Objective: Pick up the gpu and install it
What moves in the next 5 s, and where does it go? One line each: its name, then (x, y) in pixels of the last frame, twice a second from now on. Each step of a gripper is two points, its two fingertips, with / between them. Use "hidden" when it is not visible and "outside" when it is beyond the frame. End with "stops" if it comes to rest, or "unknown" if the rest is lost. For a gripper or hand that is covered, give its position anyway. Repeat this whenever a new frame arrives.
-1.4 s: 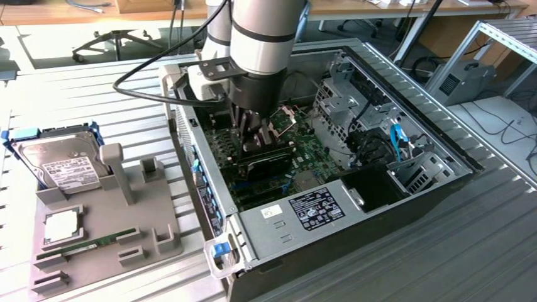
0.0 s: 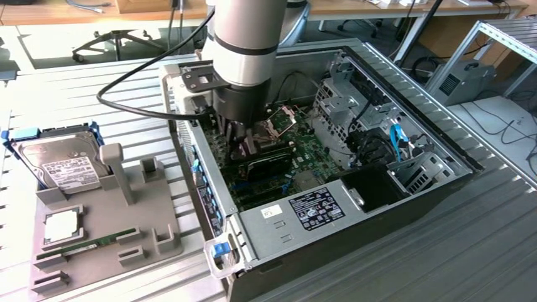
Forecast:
gripper: (234, 162)/(234, 162) (229, 165)/(229, 165) (227, 168)/(227, 169) (227, 165)/(227, 165) (228, 161)/(228, 161) (221, 162)/(221, 162) (214, 164)/(214, 164) (214, 164)/(214, 164) (224, 162)/(224, 162) (236, 159)/(236, 159) (250, 155)/(251, 155)

